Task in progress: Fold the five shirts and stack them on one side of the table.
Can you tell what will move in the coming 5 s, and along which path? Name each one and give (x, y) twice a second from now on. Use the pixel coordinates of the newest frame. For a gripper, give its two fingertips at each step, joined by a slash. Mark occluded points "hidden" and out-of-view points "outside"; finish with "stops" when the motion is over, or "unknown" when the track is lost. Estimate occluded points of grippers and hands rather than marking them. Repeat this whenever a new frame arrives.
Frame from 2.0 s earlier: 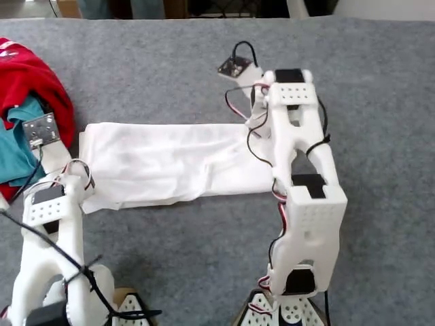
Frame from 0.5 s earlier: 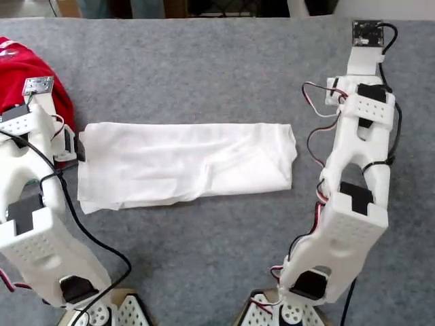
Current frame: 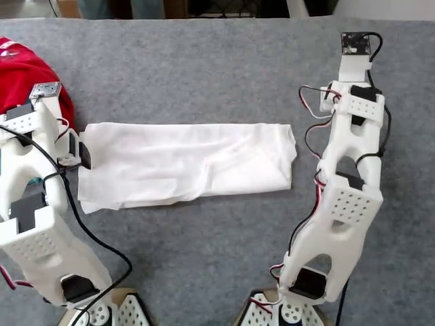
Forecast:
white shirt: (187, 163) (187, 163) (187, 163) (187, 163) (187, 163) (192, 162) (208, 160) (224, 158) (234, 155) (239, 153) (240, 154)
left gripper: (75, 167)/(88, 168) (76, 168)/(91, 167) (76, 169)/(95, 167) (76, 171)/(98, 170) (82, 172)/(99, 172) (112, 168)/(119, 168) (163, 159)/(170, 160) (215, 150)/(221, 152) (257, 150)/(263, 153) (274, 158)/(281, 161) (251, 155)/(261, 158)
right gripper: (338, 115)/(328, 113) (338, 115)/(328, 112) (338, 114)/(328, 112) (338, 114)/(328, 111) (338, 114)/(328, 111) (346, 115)/(336, 112) (365, 117)/(356, 114) (385, 120)/(376, 115) (407, 127)/(398, 122) (415, 130)/(406, 126) (392, 129)/(383, 125)

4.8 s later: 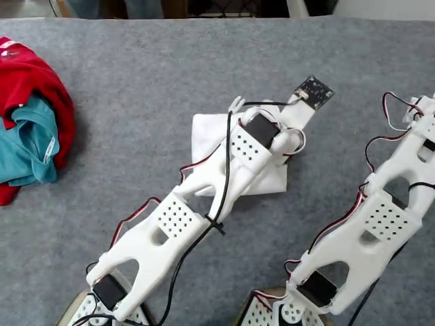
left gripper: (275, 158)/(285, 162) (214, 152)/(223, 153) (153, 146)/(161, 145) (126, 144)/(134, 141) (120, 145)/(129, 140) stops
right gripper: (415, 130)/(406, 126) (357, 128)/(349, 125) (299, 125)/(291, 124) (260, 134)/(253, 135) (247, 140)/(239, 140) (246, 147)/(239, 147) (255, 154)/(248, 154) (275, 156)/(268, 156) (313, 151)/(304, 151) (277, 153)/(269, 153) (284, 170)/(277, 170)

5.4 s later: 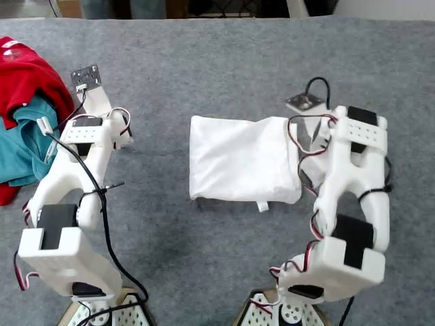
left gripper: (120, 147)/(130, 141) (121, 146)/(130, 140) (133, 142)/(142, 137) (181, 137)/(190, 134) (197, 132)/(206, 130) (190, 128)/(199, 126) (190, 129)/(198, 128) (190, 126)/(198, 124) (190, 120)/(199, 119) (190, 115)/(199, 114) (187, 156)/(196, 156)
right gripper: (317, 187)/(310, 187) (312, 193)/(304, 191) (311, 192)/(303, 189) (321, 171)/(312, 169) (324, 160)/(314, 158) (297, 137)/(286, 135) (292, 139)/(283, 136) (293, 136)/(285, 133) (294, 130)/(286, 128) (295, 124)/(287, 122) (294, 126)/(285, 124)

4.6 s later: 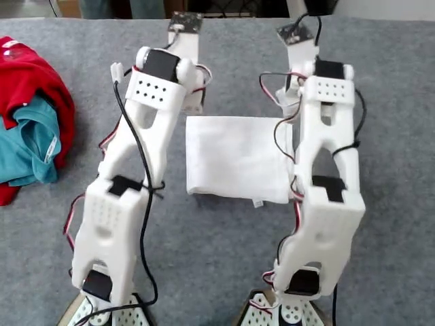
left gripper: (190, 114)/(199, 113) (186, 166)/(196, 167) (183, 187)/(192, 190) (182, 195)/(190, 197) (182, 201)/(190, 202) (181, 206)/(189, 208) (184, 161)/(193, 162) (185, 147)/(194, 146) (185, 144)/(194, 143) stops
right gripper: (296, 123)/(287, 121) (294, 126)/(285, 124) (289, 135)/(280, 134) (287, 137)/(279, 136) (287, 137)/(279, 136) (287, 137)/(279, 136) (287, 137)/(279, 136) (299, 120)/(290, 118) (302, 136)/(292, 134) (302, 161)/(293, 158) (302, 185)/(293, 183)

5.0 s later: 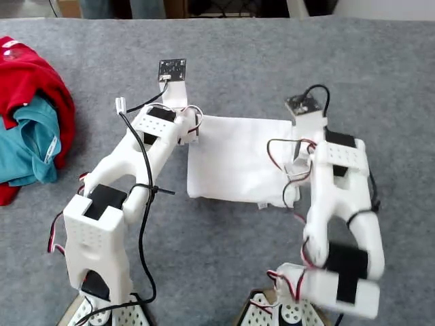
white shirt: (243, 160) (243, 160) (243, 160) (242, 161) (241, 161) (245, 160) (247, 158) (247, 154) (263, 144) (311, 136) (340, 136)
left gripper: (186, 144)/(195, 143) (171, 138)/(181, 136) (167, 142)/(177, 140) (166, 141)/(176, 139) (165, 140)/(175, 138) stops
right gripper: (302, 185)/(293, 183) (313, 202)/(300, 199) (282, 198)/(269, 194) (273, 196)/(259, 191) (263, 194)/(248, 189) (275, 185)/(257, 179) (279, 182)/(262, 181) (280, 173)/(264, 172) (303, 154)/(288, 152) (349, 145)/(336, 142) (374, 148)/(362, 145)

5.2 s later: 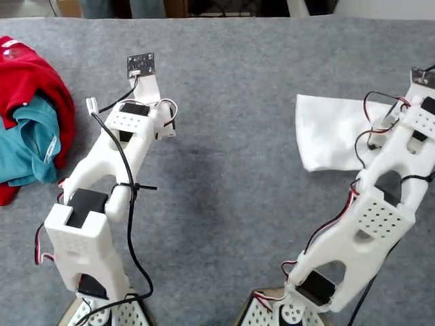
red shirt: (33, 95) (33, 95) (33, 95) (37, 92) (53, 90) (63, 89) stops
teal shirt: (26, 142) (26, 142) (26, 142) (26, 138) (35, 137) (41, 139) stops
left gripper: (163, 139)/(173, 137) (124, 119)/(138, 109) (48, 91)/(64, 78) (21, 78)/(32, 71) (46, 50)/(57, 43) outside outside outside outside outside outside
right gripper: (383, 149)/(372, 146) (389, 140)/(377, 135) (375, 120)/(365, 117) (352, 117)/(342, 116) (351, 121)/(341, 120) (345, 127)/(335, 126) (334, 137)/(326, 137) (332, 139)/(324, 139) (278, 140)/(270, 139) (189, 140)/(180, 139) (100, 141)/(90, 139)

